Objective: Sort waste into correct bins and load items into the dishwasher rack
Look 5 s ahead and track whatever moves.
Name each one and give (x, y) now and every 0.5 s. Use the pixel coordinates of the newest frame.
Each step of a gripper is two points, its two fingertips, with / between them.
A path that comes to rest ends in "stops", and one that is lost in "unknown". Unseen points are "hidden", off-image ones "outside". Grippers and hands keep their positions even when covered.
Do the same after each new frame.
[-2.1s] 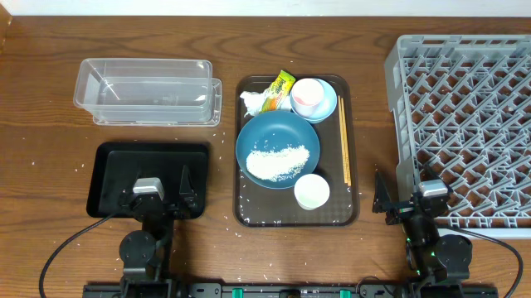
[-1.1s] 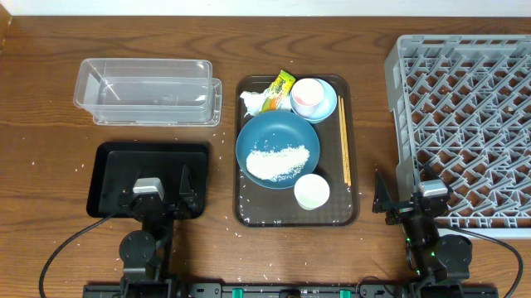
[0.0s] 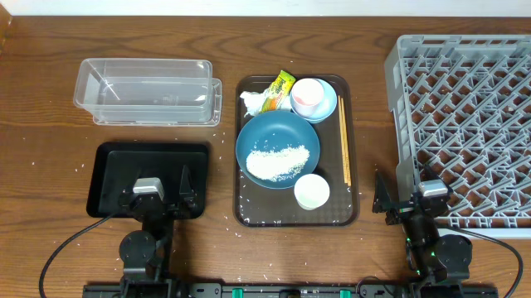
robot's right gripper: (377, 173)/(422, 166) (376, 170)/(421, 161) (384, 183)/(420, 157) (391, 155)/(426, 126) (313, 142)/(354, 123) (273, 163)/(311, 137) (288, 197)/(317, 186) (293, 203)/(316, 196) (301, 202)/(309, 199) (303, 195)/(303, 195) (384, 92)/(384, 92)

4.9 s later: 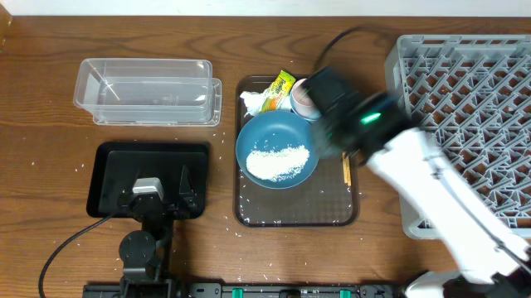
white cup: hidden (496, 65) hidden (524, 72) (528, 79) (529, 77) (526, 86) (528, 105) (528, 117) (528, 121) (527, 122)
robot's right gripper: (338, 130)/(338, 130) (516, 61)/(516, 61) outside outside outside outside outside outside outside outside outside

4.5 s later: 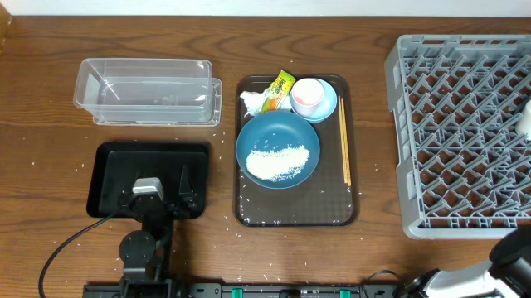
robot's right gripper: outside outside outside outside outside (370, 62)/(407, 70) (287, 87)/(327, 78) (282, 90)/(301, 85) (289, 95)/(294, 94) (297, 84)/(297, 84) (450, 30)/(450, 30)

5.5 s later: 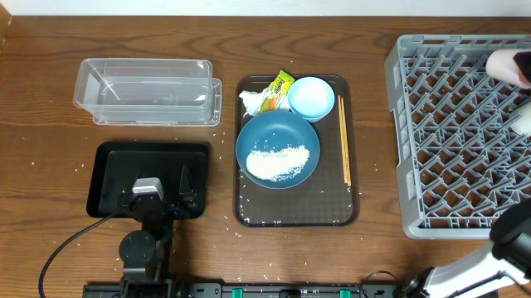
pink cup: (509, 67) (478, 82) (492, 90) (492, 103) (490, 114) stops
robot's right gripper: (518, 58)/(518, 58) (491, 77)/(491, 77) (505, 94)/(505, 94) (514, 114)/(514, 119) outside (494, 83)/(494, 83) (492, 99)/(492, 99) (509, 114)/(509, 114) (517, 98)/(518, 98) (401, 65)/(425, 79) (350, 93)/(374, 94)

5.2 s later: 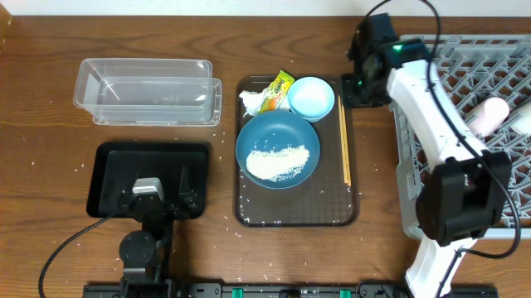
robot's right gripper: (344, 102)/(356, 102) (343, 121)/(355, 121) (336, 133)/(344, 133) stops

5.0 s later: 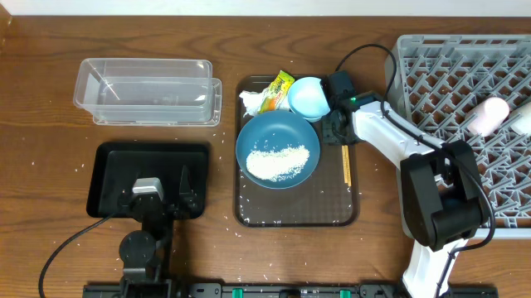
wooden chopstick: (346, 142) (346, 142) (346, 142) (392, 100) (420, 86) (439, 79) hidden hidden hidden hidden hidden
robot's right gripper: (336, 136)/(345, 136) (336, 139)/(343, 139) (343, 146)/(343, 146) (392, 94)/(392, 94) (440, 84)/(440, 84) (430, 85)/(434, 85) (406, 88)/(420, 90) (361, 103)/(373, 103) (334, 126)/(343, 126) (334, 137)/(344, 138) (330, 139)/(338, 140)

